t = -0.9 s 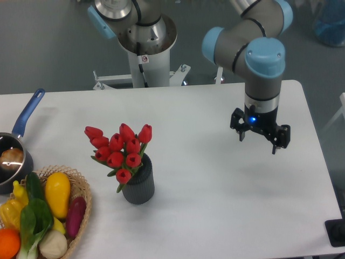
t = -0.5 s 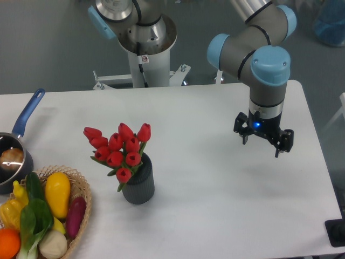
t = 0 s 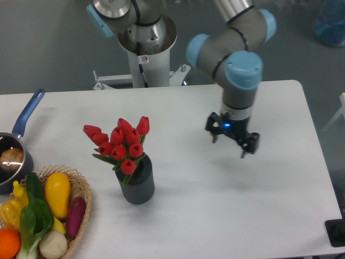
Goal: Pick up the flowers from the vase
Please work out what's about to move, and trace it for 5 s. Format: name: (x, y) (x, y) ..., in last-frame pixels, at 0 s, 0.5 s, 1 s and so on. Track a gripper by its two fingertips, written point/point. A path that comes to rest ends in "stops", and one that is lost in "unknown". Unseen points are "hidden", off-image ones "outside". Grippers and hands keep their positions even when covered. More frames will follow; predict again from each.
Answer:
red tulip bouquet: (123, 151) (123, 151) (123, 151) (123, 151) (122, 151) (119, 148) (117, 139) (117, 117) (127, 100) (165, 100) (222, 112)
gripper: (242, 156)/(215, 142) (213, 157)/(188, 140) (175, 163)/(153, 142) (154, 162)/(134, 140) (140, 161)/(128, 144) (134, 152)/(134, 152) (131, 148)/(131, 148) (130, 127)/(130, 127) (135, 106)/(135, 106) (161, 93)/(161, 93) (236, 107)/(236, 107)

